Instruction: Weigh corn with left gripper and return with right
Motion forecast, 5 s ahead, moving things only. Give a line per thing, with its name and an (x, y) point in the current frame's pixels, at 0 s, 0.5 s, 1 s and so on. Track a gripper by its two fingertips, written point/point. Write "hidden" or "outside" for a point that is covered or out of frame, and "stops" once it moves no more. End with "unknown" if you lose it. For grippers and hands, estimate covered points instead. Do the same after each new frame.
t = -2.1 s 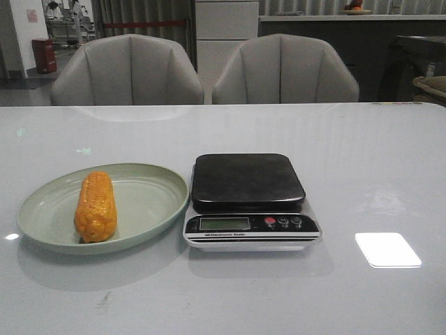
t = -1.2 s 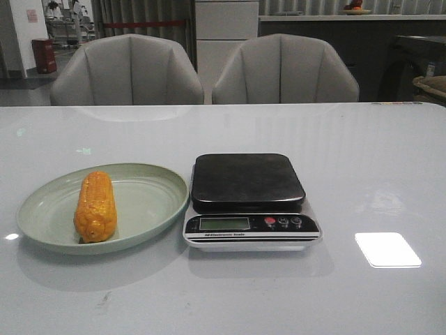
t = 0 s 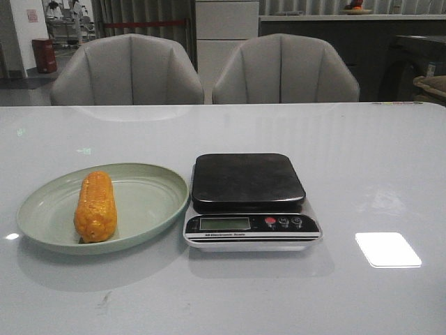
orange corn cob: (95, 207) (95, 207) (95, 207) (96, 207) (153, 134) (226, 161) (242, 171) stops
robot's left gripper: outside outside (58, 183)/(113, 177) (90, 225)/(135, 222) (152, 155)/(177, 152) (229, 183)/(255, 180) (237, 194)/(283, 191) (207, 132)/(256, 127) (88, 74)/(140, 68) outside outside

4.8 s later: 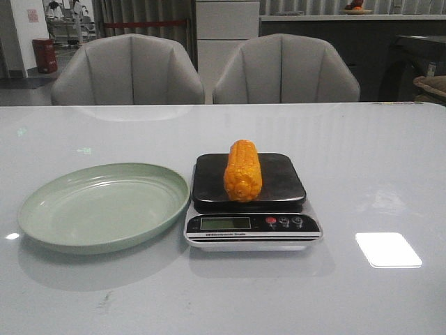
orange corn cob: (242, 171) (242, 171) (242, 171) (242, 171) (242, 171) (242, 171) (232, 170) (145, 186) (80, 204) (56, 207) (56, 207)
robot's right gripper: outside outside outside (359, 69)/(425, 77) (240, 88)/(297, 99) (218, 176)/(273, 180) (213, 195)/(253, 199) (102, 203)/(147, 212) (55, 215)/(111, 226) (123, 156)/(181, 161) (276, 109)/(331, 111)

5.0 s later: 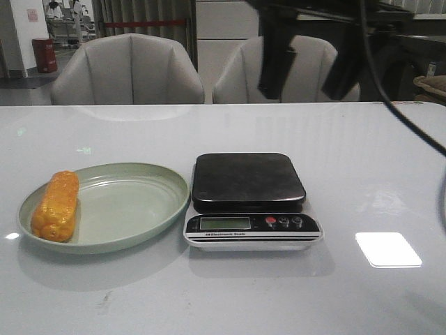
robot's right gripper: (272, 109)/(327, 111) (421, 78)/outside outside outside outside outside outside outside outside outside outside

